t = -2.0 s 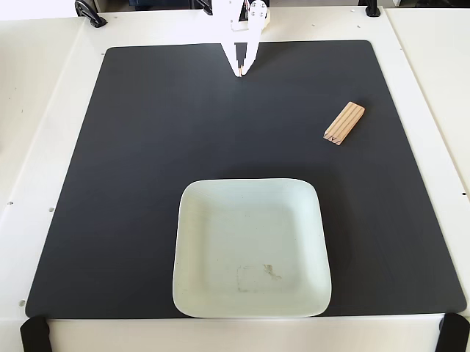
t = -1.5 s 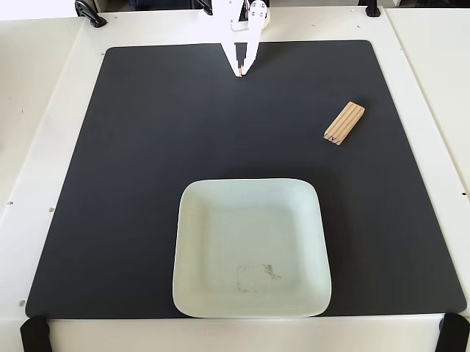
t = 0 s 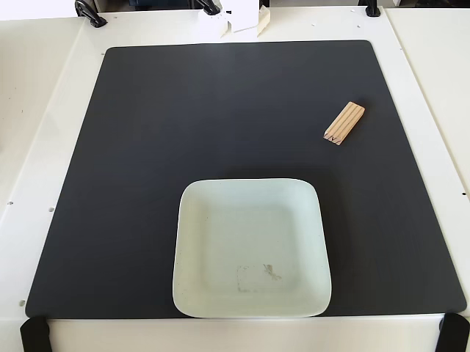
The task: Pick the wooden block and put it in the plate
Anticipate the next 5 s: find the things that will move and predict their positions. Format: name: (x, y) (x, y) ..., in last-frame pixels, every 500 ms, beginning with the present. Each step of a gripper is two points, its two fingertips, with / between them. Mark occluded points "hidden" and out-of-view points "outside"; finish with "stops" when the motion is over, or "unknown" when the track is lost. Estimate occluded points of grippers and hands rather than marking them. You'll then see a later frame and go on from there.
wooden block: (344, 123) (344, 123) (344, 123) (344, 123) (344, 123) (340, 121) (338, 108) (336, 80) (275, 129) (253, 190) (250, 212)
white gripper: outside (326, 43)/(342, 45) (331, 88)/(365, 96) (326, 119)/(358, 127) (324, 120)/(356, 130) (323, 121)/(351, 129) (325, 110)/(348, 117) (322, 83)/(349, 86) (260, 134)/(292, 134) (236, 193)/(270, 195) (229, 210)/(277, 208)

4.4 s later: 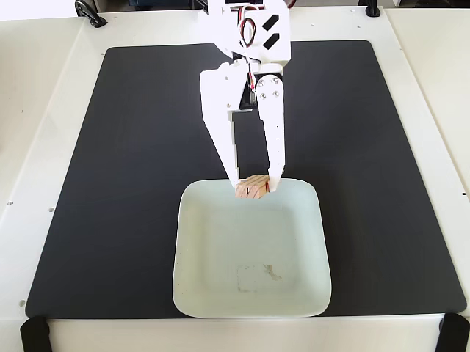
wooden block: (253, 186) (250, 206) (251, 237) stops
white gripper: (237, 189)/(271, 191) (233, 209)/(268, 211) (214, 215)/(314, 194) (223, 169)/(289, 155) (232, 124)/(264, 116) (240, 83)/(245, 81) (239, 78)/(243, 76) (235, 76)/(239, 75) stops

